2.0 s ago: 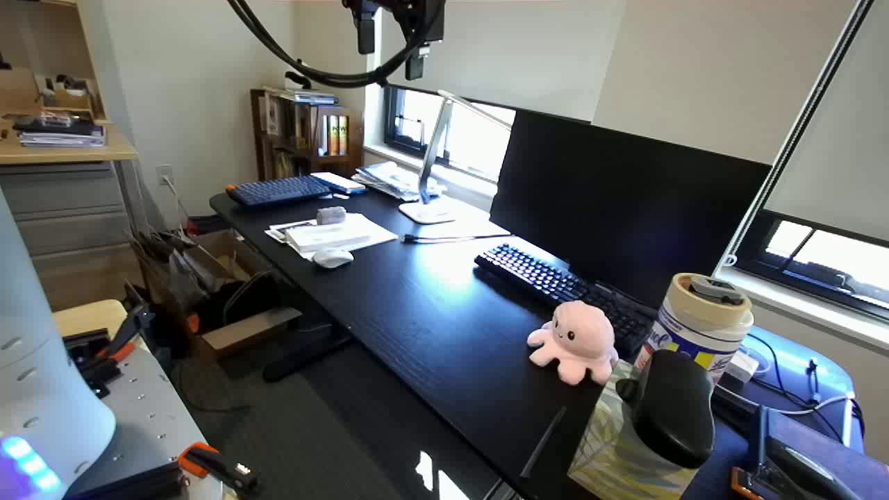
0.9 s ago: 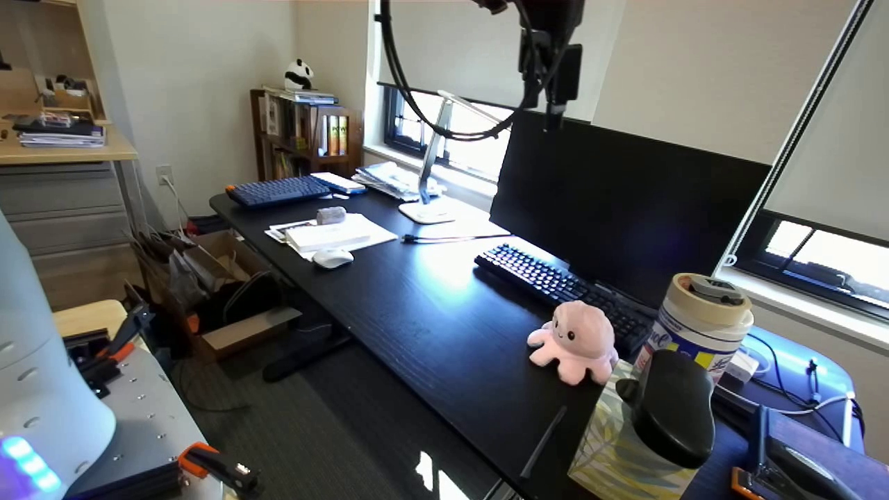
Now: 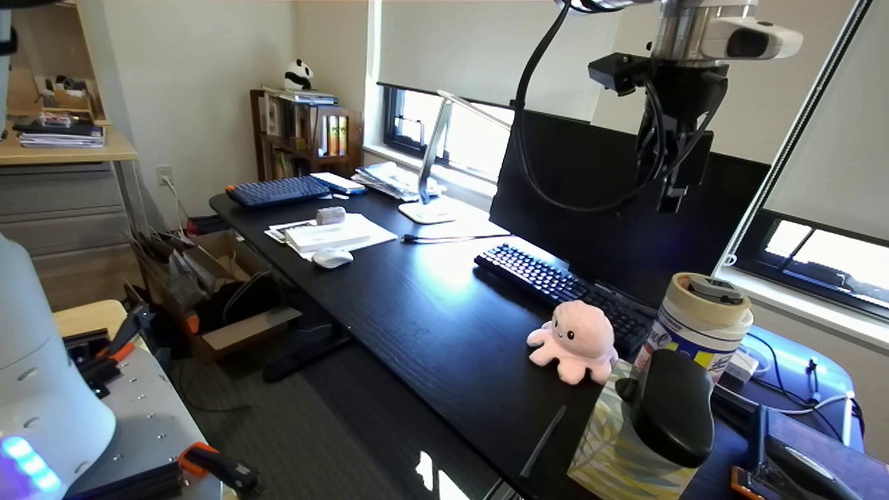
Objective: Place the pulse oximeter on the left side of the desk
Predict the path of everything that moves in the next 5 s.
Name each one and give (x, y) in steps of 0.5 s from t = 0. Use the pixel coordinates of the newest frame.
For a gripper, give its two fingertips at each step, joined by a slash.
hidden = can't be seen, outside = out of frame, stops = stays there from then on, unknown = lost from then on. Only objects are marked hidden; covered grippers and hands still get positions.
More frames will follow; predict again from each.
grey pulse oximeter: (715, 292) (715, 292) (715, 292) (715, 292) (715, 292) (715, 292) (752, 270) (729, 201) (681, 190) (628, 194) (558, 240)
gripper: (665, 212)/(644, 189) (678, 237)/(662, 212) (707, 278)/(695, 250) (718, 297)/(705, 268) (722, 294)/(713, 273) (720, 297)/(714, 285) (758, 276)/(752, 263) (757, 195)/(746, 185) (642, 193)/(630, 185) (637, 196)/(625, 187) (576, 246)/(564, 238)

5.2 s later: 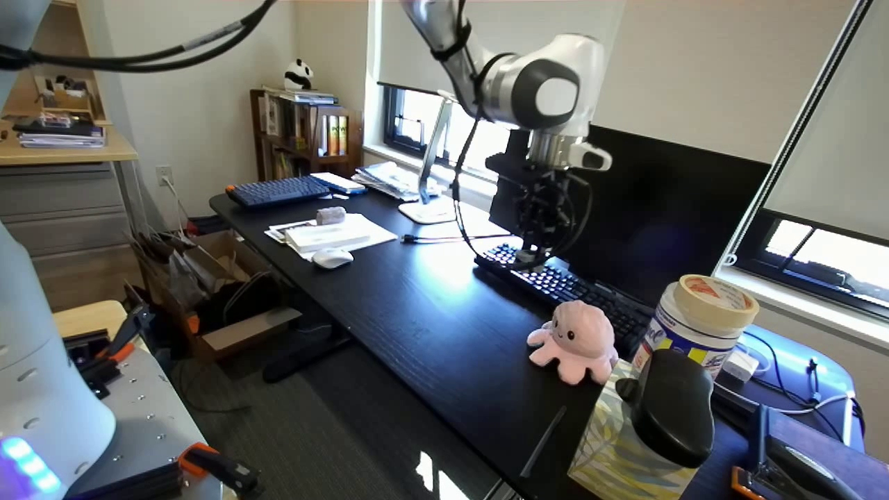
grey pulse oximeter: (529, 260) (445, 253) (382, 246) (372, 246) (357, 263) (344, 265) stops
gripper: (541, 262)/(529, 254) (441, 274)/(429, 268) (387, 239)/(374, 235) (382, 243)/(370, 238) (362, 269)/(355, 261) (348, 267)/(339, 260) (349, 265)/(340, 259) (351, 268)/(341, 261) (362, 261)/(343, 247) (413, 228)/(392, 212) (479, 220)/(450, 203)

